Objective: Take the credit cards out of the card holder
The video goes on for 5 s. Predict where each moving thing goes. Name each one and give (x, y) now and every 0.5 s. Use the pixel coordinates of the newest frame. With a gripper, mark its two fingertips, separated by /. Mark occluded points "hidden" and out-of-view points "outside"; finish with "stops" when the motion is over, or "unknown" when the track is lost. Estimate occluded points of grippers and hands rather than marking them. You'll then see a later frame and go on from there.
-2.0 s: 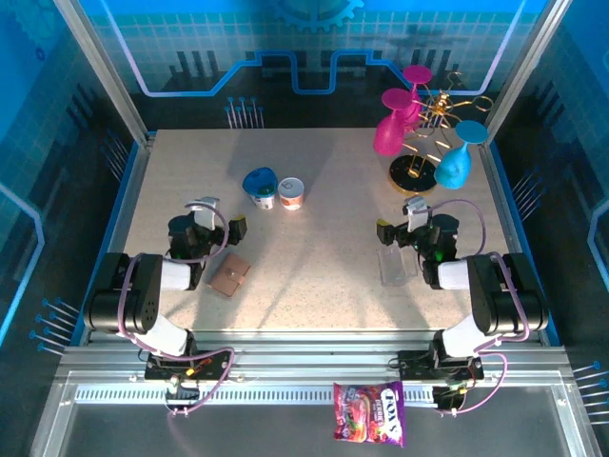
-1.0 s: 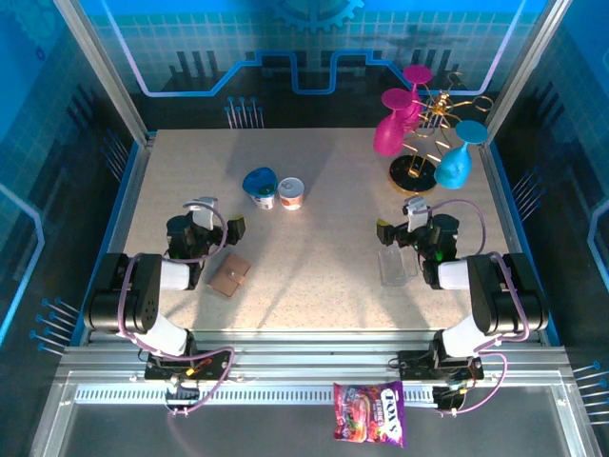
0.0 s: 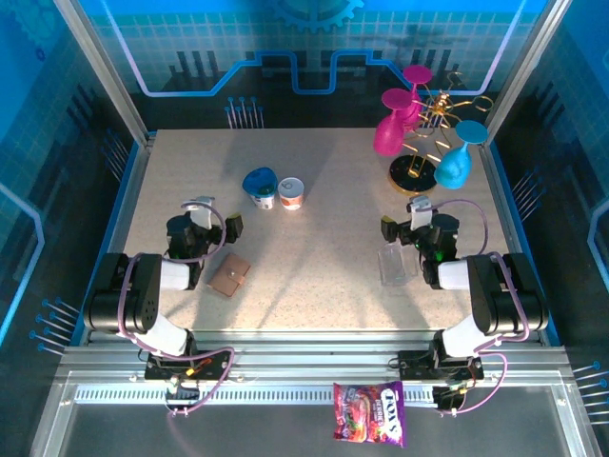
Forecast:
clear plastic tray: (398, 264) (398, 264) (398, 264) (392, 263) (386, 261) (379, 260) (365, 260) stops
robot's left gripper: (208, 210)/(237, 214) (190, 204)/(222, 202) (175, 189)/(208, 180) (186, 199)/(219, 194) (188, 204)/(221, 200) stops
robot's right gripper: (386, 217)/(416, 208) (398, 204)/(431, 200) (404, 221)/(429, 226) (397, 246)/(425, 257) (386, 246)/(413, 257) (359, 234)/(387, 241) (316, 235)/(343, 236) (339, 230)/(373, 231) (357, 251)/(392, 256) (367, 258)/(387, 263) (378, 262)/(387, 264)

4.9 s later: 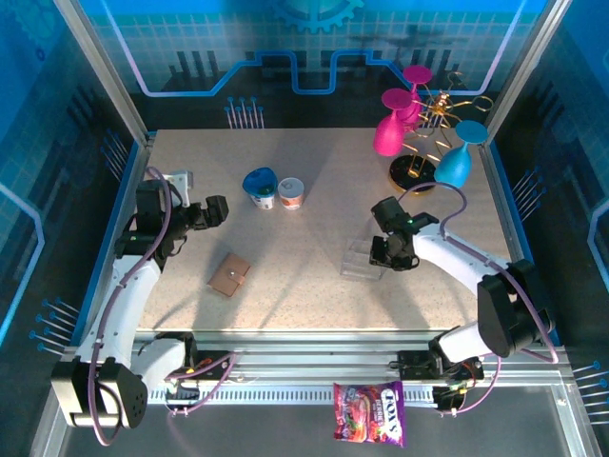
clear plastic tray: (364, 260) (364, 260) (364, 259) (342, 230) (331, 219) stops
robot's left gripper: (189, 207)/(222, 203) (189, 207)/(222, 202) (189, 207)/(222, 202) (201, 214)/(230, 204) (211, 228)/(238, 217) (212, 232)/(240, 221) (213, 236)/(241, 224) (216, 246)/(243, 234) (217, 249)/(244, 237) (218, 255)/(246, 242) (221, 265)/(250, 253)
robot's right gripper: (377, 261)/(388, 263) (379, 264)/(385, 265) (380, 264)/(382, 265) (363, 241)/(364, 241) (345, 225)/(346, 225) (346, 224)/(347, 224) (346, 225)/(349, 225) (345, 225)/(349, 225) (346, 225)/(348, 225) (342, 222)/(350, 223) (339, 211)/(353, 213)

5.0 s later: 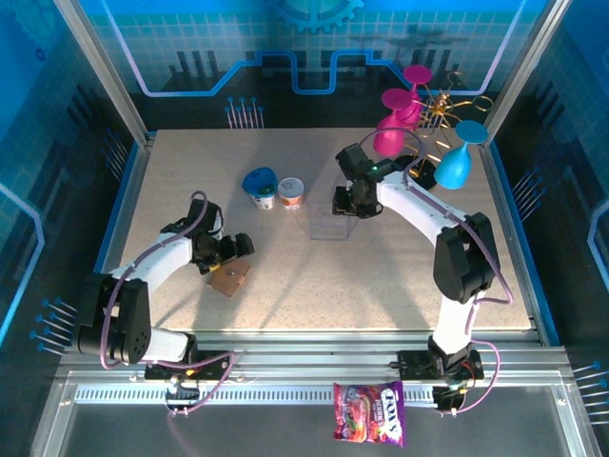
brown leather card holder: (229, 274) (235, 280) (240, 285) (245, 286) (246, 285) (255, 283) (291, 282) (304, 283) stops
robot's left gripper: (220, 264)/(249, 252) (230, 278)/(259, 269) (220, 287)/(253, 280) (226, 286)/(259, 280) (232, 291)/(263, 288) (243, 286)/(270, 284) (280, 285)/(307, 285) (290, 287)/(319, 284) (285, 278)/(312, 273) (267, 271)/(280, 262) (265, 270)/(275, 262)
robot's right gripper: (339, 211)/(353, 213) (343, 214)/(357, 216) (342, 215)/(358, 216) (343, 216)/(359, 217) (344, 217)/(360, 219) (344, 218)/(361, 220) (346, 220)/(362, 221) (346, 221)/(363, 222) (336, 235)/(353, 235) (315, 264)/(330, 263) (305, 282)/(317, 281)

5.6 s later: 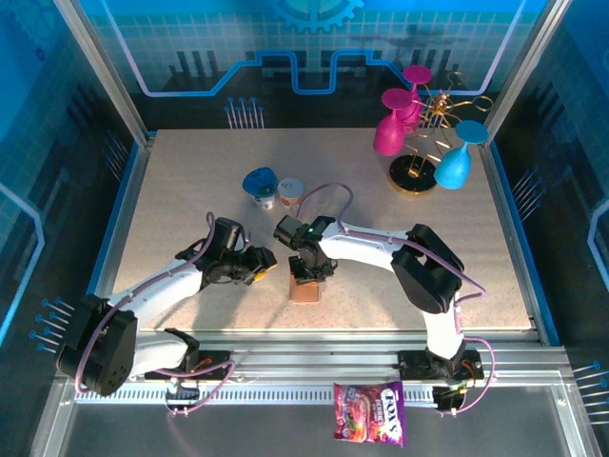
robot's left gripper: (266, 271)/(275, 264) (284, 277)/(288, 273) (294, 280)/(296, 279) (294, 280)/(296, 278) (294, 278)/(296, 276) (292, 278)/(296, 275) (283, 265)/(289, 260) (275, 258)/(281, 253) (273, 258)/(279, 252) (276, 260)/(282, 255) (300, 268)/(307, 264)
robot's right gripper: (304, 282)/(312, 281) (307, 281)/(310, 280) (309, 278)/(311, 278) (315, 274)/(323, 275) (321, 277)/(328, 277) (323, 278)/(326, 278) (325, 272)/(326, 272) (322, 261)/(323, 261) (315, 258)/(316, 258) (313, 258)/(314, 258) (334, 263)/(335, 263)

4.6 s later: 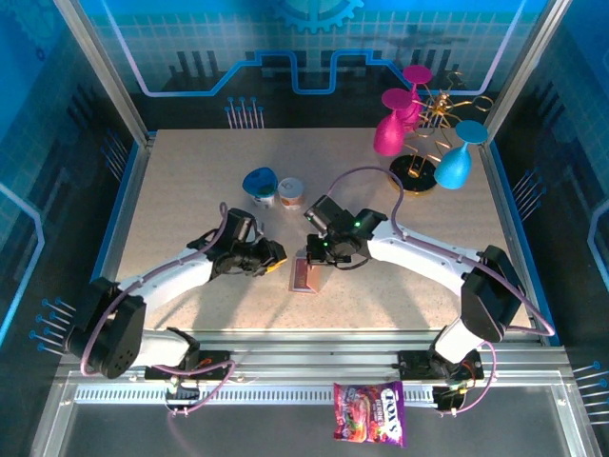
robot's left gripper: (280, 263)/(286, 258) (303, 269)/(310, 265) (306, 269)/(312, 265) (311, 270)/(317, 266) (333, 277)/(338, 274) (335, 275)/(339, 272) (324, 258)/(329, 255) (305, 269)/(310, 266) (292, 265)/(297, 261) stops
robot's right gripper: (314, 258)/(315, 258) (340, 265)/(341, 265) (351, 271)/(358, 271) (349, 267)/(360, 268) (350, 262)/(362, 262) (344, 278)/(348, 279) (342, 284)/(345, 284) (339, 279)/(341, 280) (335, 266)/(339, 267) (312, 261)/(318, 262) (306, 271)/(314, 272)

